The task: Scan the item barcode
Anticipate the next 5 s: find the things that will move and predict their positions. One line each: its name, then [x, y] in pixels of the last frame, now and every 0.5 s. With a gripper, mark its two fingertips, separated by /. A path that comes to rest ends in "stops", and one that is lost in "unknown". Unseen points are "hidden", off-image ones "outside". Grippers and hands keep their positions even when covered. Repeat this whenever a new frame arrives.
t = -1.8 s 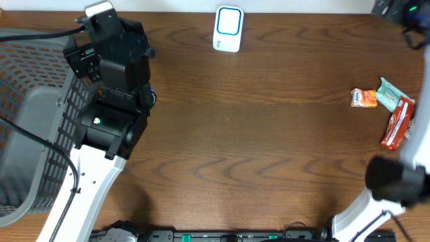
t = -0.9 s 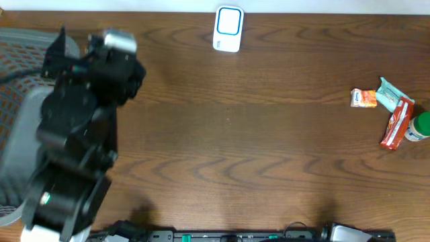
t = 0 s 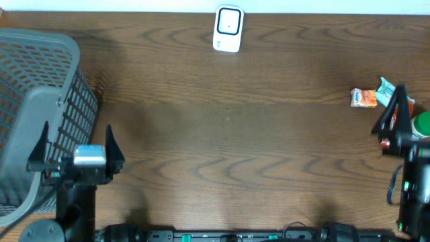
robot's left gripper: [50, 121]/[106, 124] [28, 121]/[96, 119] [28, 121]/[96, 119] [19, 174]/[93, 162] [33, 167]/[102, 158] [35, 166]/[102, 157] [57, 144]/[114, 143] [73, 136]/[116, 130] [85, 144]/[119, 132] [86, 151]/[118, 137] [89, 153]/[120, 138]
robot's right gripper: [401, 82]/outside [396, 131]/outside [378, 158]/outside [384, 167]/outside [335, 126]/[367, 125] [316, 130]/[342, 132] [314, 134]/[340, 141] stops

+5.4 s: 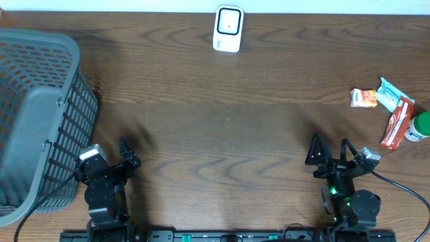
robot's left gripper: [89, 153]/[120, 139] [89, 153]/[120, 139] [89, 151]/[120, 136] [94, 145]/[127, 134] [97, 144]/[130, 134] [103, 142]/[137, 134] stops

